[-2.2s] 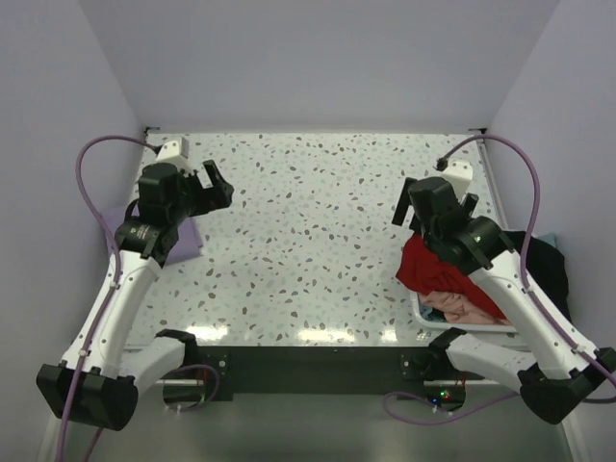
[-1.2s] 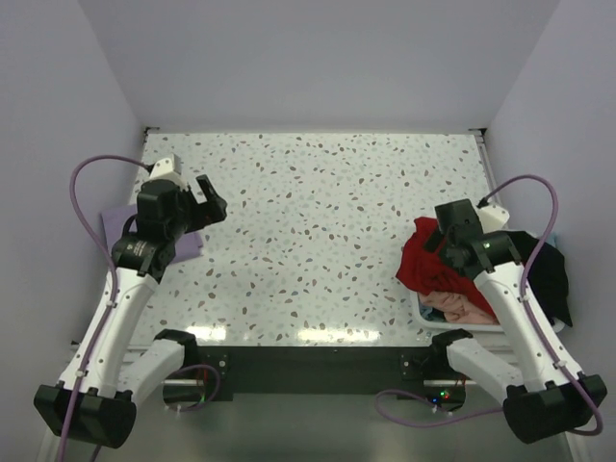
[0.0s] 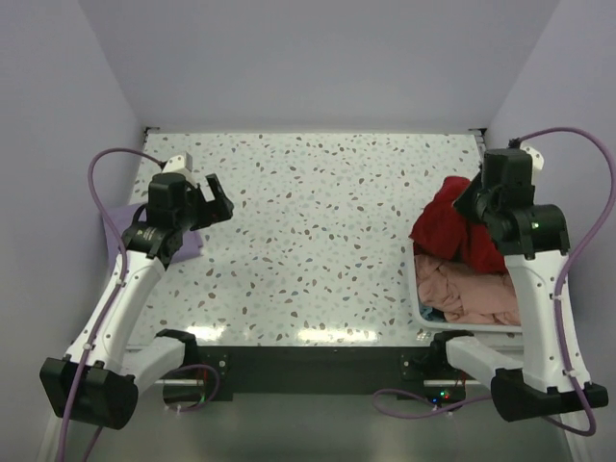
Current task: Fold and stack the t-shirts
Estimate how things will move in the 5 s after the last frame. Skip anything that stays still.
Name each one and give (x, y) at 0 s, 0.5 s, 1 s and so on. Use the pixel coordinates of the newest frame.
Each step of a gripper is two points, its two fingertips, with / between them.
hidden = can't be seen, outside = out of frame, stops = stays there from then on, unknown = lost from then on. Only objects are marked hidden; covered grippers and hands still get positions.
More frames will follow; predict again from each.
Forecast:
red t-shirt: (460, 229) (430, 206) (341, 199) (315, 229) (327, 247) stops
robot's left gripper: (200, 213)/(231, 204) (200, 210)/(232, 201) (196, 211)/(228, 202) (194, 227)/(226, 217) (216, 243)/(243, 237) (228, 254)/(244, 250) (237, 255)/(245, 253) (239, 250)/(245, 249) (237, 250)/(242, 248) (240, 249)/(240, 249) (236, 228)/(236, 228)
robot's right gripper: (461, 200)/(461, 200) (386, 155)/(386, 155) (340, 103)/(340, 103) (366, 226)/(399, 234) (363, 242)/(393, 249) (363, 240)/(391, 248) (362, 236)/(390, 242) (362, 236)/(389, 242) (361, 236)/(389, 242) (361, 236)/(389, 243) (353, 210)/(377, 216)

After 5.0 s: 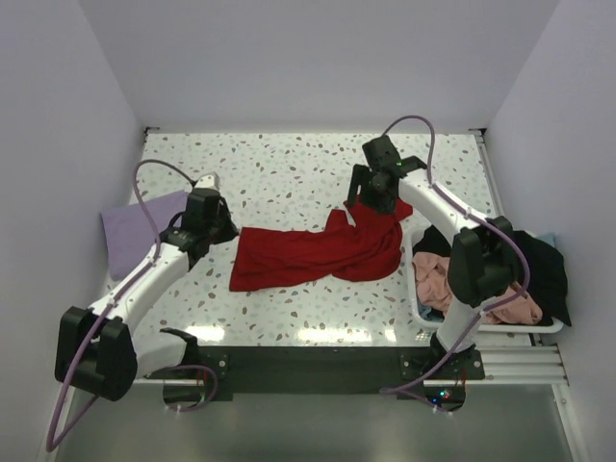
red t-shirt: (327, 247) (327, 247) (327, 247) (327, 247) (327, 247) (327, 247) (327, 247) (327, 247) (324, 244) (321, 186) (356, 166)
robot's left gripper: (235, 228)/(235, 228) (237, 244)/(242, 243) (237, 249)/(243, 248) (241, 246)/(241, 246) (237, 227)/(237, 227) (230, 232)/(230, 232) (229, 239)/(229, 239) (229, 242)/(229, 242) (222, 231)/(222, 231) (198, 143)/(198, 143) (94, 115)/(94, 115)
robot's right gripper: (351, 207)/(375, 212) (348, 201)/(368, 206) (353, 214)/(375, 220) (354, 215)/(376, 221) (365, 190)/(382, 196) (384, 179)/(397, 184) (390, 179)/(403, 183) (393, 181)/(396, 182) (393, 172)/(393, 172) (427, 74)/(427, 74) (527, 17)/(527, 17)

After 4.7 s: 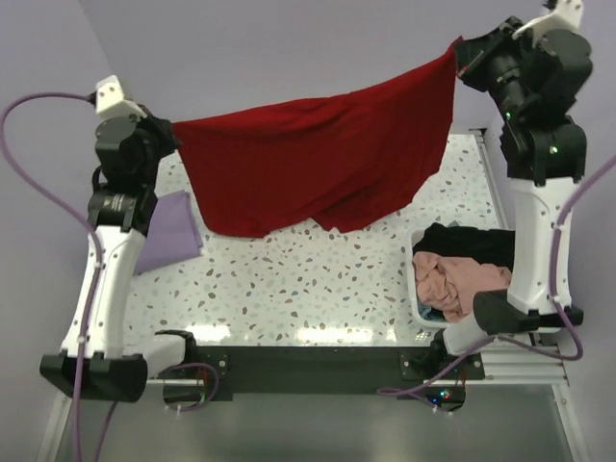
red t-shirt: (320, 157) (389, 173) (443, 188) (366, 174) (270, 175) (297, 210) (298, 219) (302, 217) (311, 212) (316, 252) (316, 253)
robot's left gripper: (167, 120)/(167, 120) (47, 124)/(47, 124) (229, 162)/(233, 162) (226, 162)/(233, 161) (211, 165)/(219, 163) (221, 217)/(230, 214) (231, 246)/(247, 241) (244, 242)/(244, 242) (218, 203)/(235, 199) (232, 263)/(248, 259) (248, 278)/(257, 276)
robot's right gripper: (461, 43)/(461, 43) outside (460, 49)/(460, 49) (315, 35)/(315, 35) (263, 43)/(263, 43) (368, 120)/(368, 120) (372, 162)/(372, 162) (382, 162)/(382, 162) (438, 142)/(438, 142) (409, 189)/(409, 189) (405, 196)/(405, 196)

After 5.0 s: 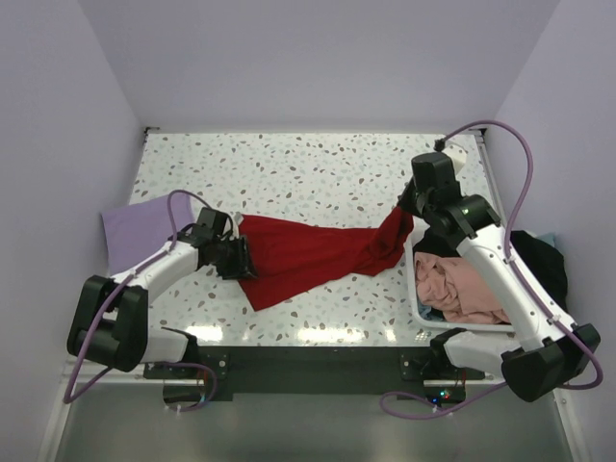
red t-shirt: (316, 253) (316, 253) (318, 253) (318, 253) (317, 252) (315, 247) (314, 219) (340, 165) (341, 167) (310, 199) (338, 152)
robot's left gripper: (248, 277)/(257, 275) (248, 278)/(257, 276) (256, 275)/(260, 274) (252, 271)/(254, 271) (251, 271)/(255, 271) (254, 263)/(254, 263) (215, 149)/(215, 149) (122, 91)/(122, 91) (164, 93)/(164, 93) (189, 122)/(189, 122) (171, 91)/(171, 91)
robot's right gripper: (405, 196)/(405, 196) (408, 198)/(408, 198) (408, 198)/(408, 198) (408, 198)/(408, 198) (408, 198)/(408, 198) (411, 196)/(411, 196) (431, 134)/(431, 134) (522, 75)/(522, 75) (513, 24)/(513, 24) (420, 61)/(420, 61) (503, 25)/(503, 25)

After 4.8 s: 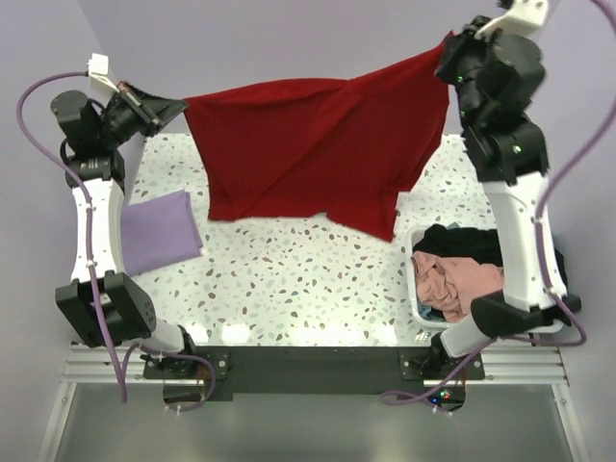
red t-shirt: (322, 146) (356, 158) (346, 193) (319, 231) (300, 248) (301, 248) (304, 247) (307, 246) (311, 244) stops
robot's left gripper: (185, 102)/(185, 102) (160, 88)/(160, 88) (151, 93)/(151, 93) (204, 171)/(210, 158) (212, 177)/(227, 169) (215, 207)/(233, 201) (213, 216)/(231, 211) (214, 223)/(233, 217) (232, 213)/(251, 209) (218, 189)/(230, 187) (224, 180)/(231, 178)
robot's right gripper: (453, 37)/(453, 37) (551, 21)/(551, 21) (566, 3)/(566, 3) (376, 75)/(388, 79) (361, 160)/(388, 169) (355, 189)/(381, 194) (373, 190)/(394, 192) (382, 196)/(390, 197) (407, 196)/(407, 196) (414, 197)/(414, 197) (414, 197)/(414, 197)

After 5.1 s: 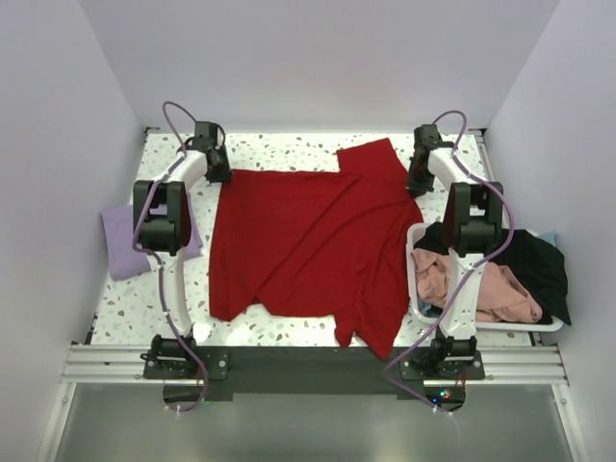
robot's left gripper: (225, 180)/(230, 178) (227, 176)/(227, 176) (224, 166)/(224, 166) (225, 151)/(225, 151) (223, 149)/(231, 147) (222, 192)/(236, 189) (219, 233)/(230, 231) (221, 240)/(227, 238) (223, 237)/(223, 237) (222, 214)/(222, 214) (220, 217)/(222, 216)

